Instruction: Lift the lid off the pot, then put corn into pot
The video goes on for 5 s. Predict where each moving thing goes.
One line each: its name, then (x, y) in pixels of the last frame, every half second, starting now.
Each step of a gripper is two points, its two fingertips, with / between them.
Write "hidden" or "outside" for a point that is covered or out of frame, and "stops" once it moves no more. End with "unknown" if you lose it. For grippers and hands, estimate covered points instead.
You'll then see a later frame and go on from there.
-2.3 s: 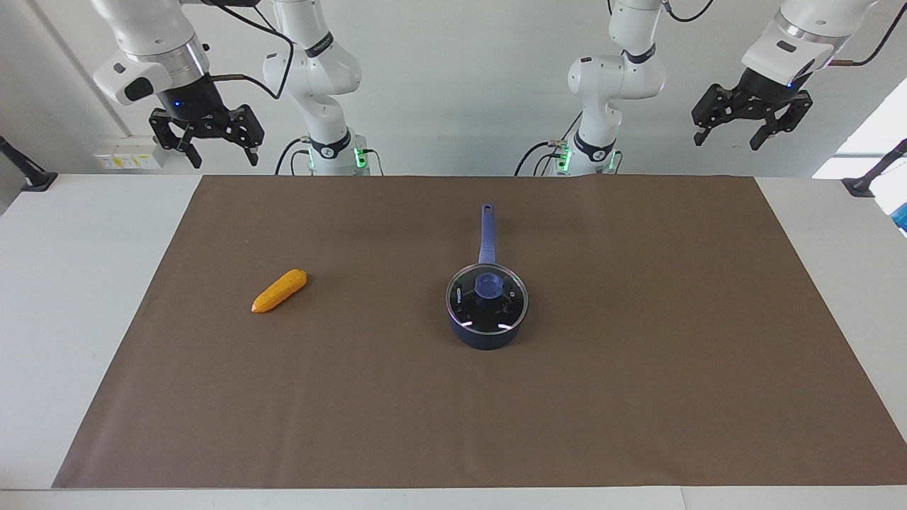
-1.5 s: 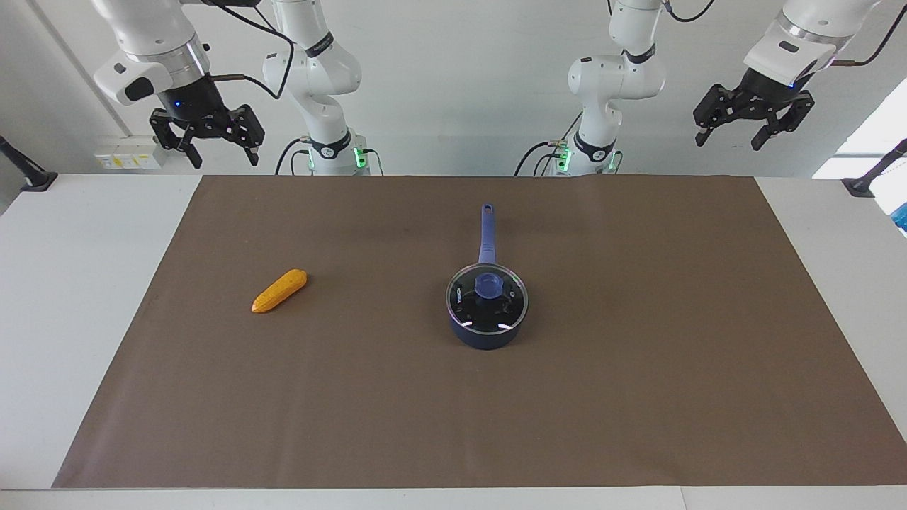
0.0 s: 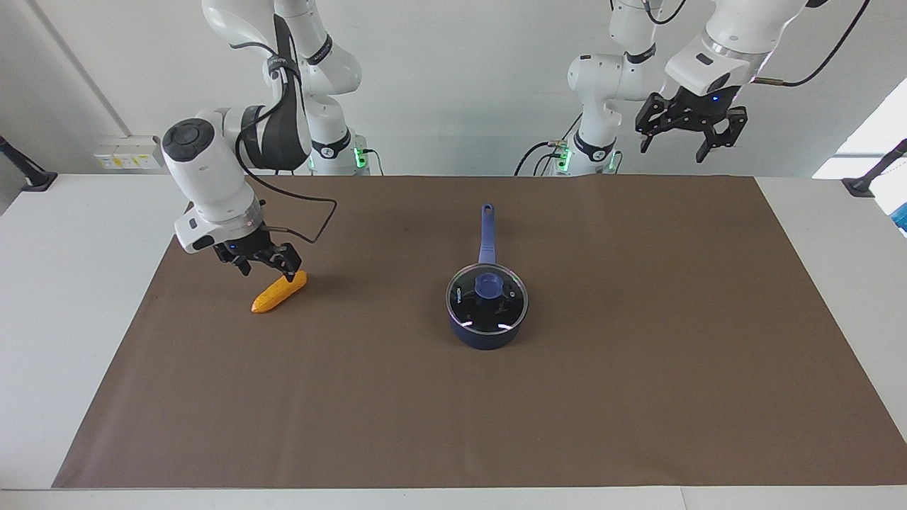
yellow corn cob: (279, 290) (279, 290) (279, 290) (279, 290) (282, 294) (272, 294) (260, 288) (246, 268) (244, 269) (247, 250) (303, 242)
glass lid with blue knob: (488, 297) (488, 297) (488, 297) (488, 297) (488, 297) (488, 297) (488, 297) (488, 297) (490, 295) (534, 290) (584, 298)
robot's left gripper: (646, 150)/(697, 158) (570, 180)/(618, 187) (523, 224)/(569, 229) (473, 271)/(516, 274) (465, 282)/(508, 285) (467, 286)/(509, 288) (471, 289)/(506, 291) (476, 291)/(503, 292) (476, 288)/(504, 290) (517, 274)/(547, 277) (579, 291)/(609, 294)
robot's right gripper: (250, 272)/(290, 279) (268, 269)/(301, 285) (267, 283)/(296, 300) (269, 283)/(297, 299) (279, 291)/(291, 298) (274, 296)/(286, 303) (257, 285)/(271, 292) (242, 264)/(258, 270) (241, 264)/(258, 267) (241, 244)/(260, 245) (293, 240)/(313, 238)

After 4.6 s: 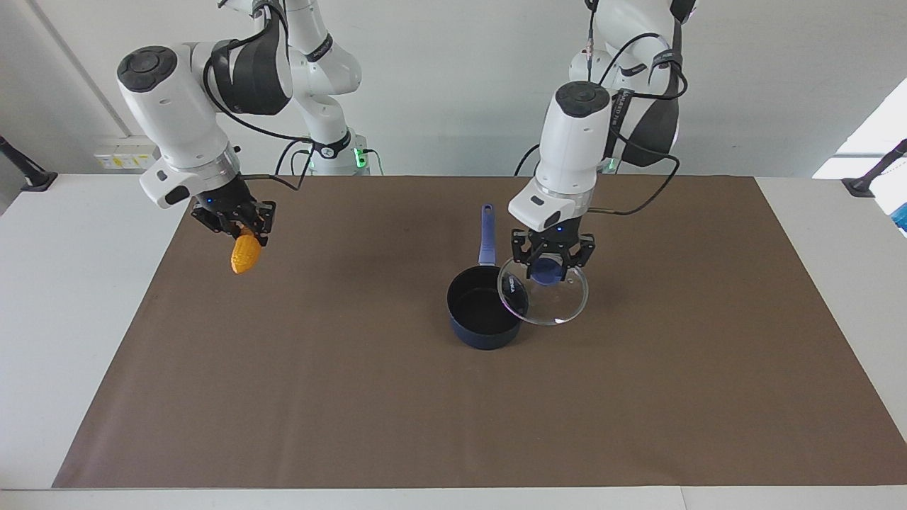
yellow corn cob: (248, 246) (315, 241) (389, 241) (451, 259) (480, 284) (491, 299) (491, 303) (491, 308) (480, 309) stops
glass lid with blue knob: (543, 289) (593, 300) (648, 309) (684, 322) (689, 332) (686, 334) stops
robot's left gripper: (531, 276)/(561, 278) (587, 294)/(617, 297) (643, 299)/(673, 304) (688, 315)/(717, 320) (684, 324)/(711, 329) (679, 327)/(706, 332) (675, 327)/(705, 332) (678, 321)/(722, 329) (687, 263)/(739, 272) (698, 186)/(754, 192) (705, 146)/(761, 152)
robot's right gripper: (244, 242)/(264, 243) (310, 238)/(330, 236) (388, 233)/(407, 233) (441, 258)/(458, 258) (478, 289)/(495, 287) (483, 301)/(500, 299) (482, 302)/(498, 301) (470, 300)/(508, 296) (423, 271)/(468, 267) (334, 238)/(383, 234) (250, 210)/(302, 207)

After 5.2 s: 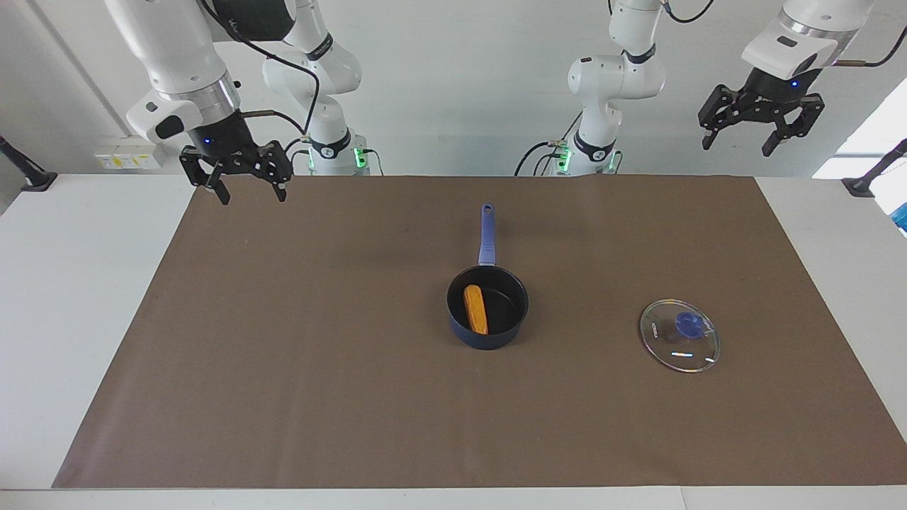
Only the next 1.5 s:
robot's right gripper: (229, 201)/(281, 198) (208, 171)/(260, 170) (206, 162)/(258, 161) (198, 146)/(252, 144)

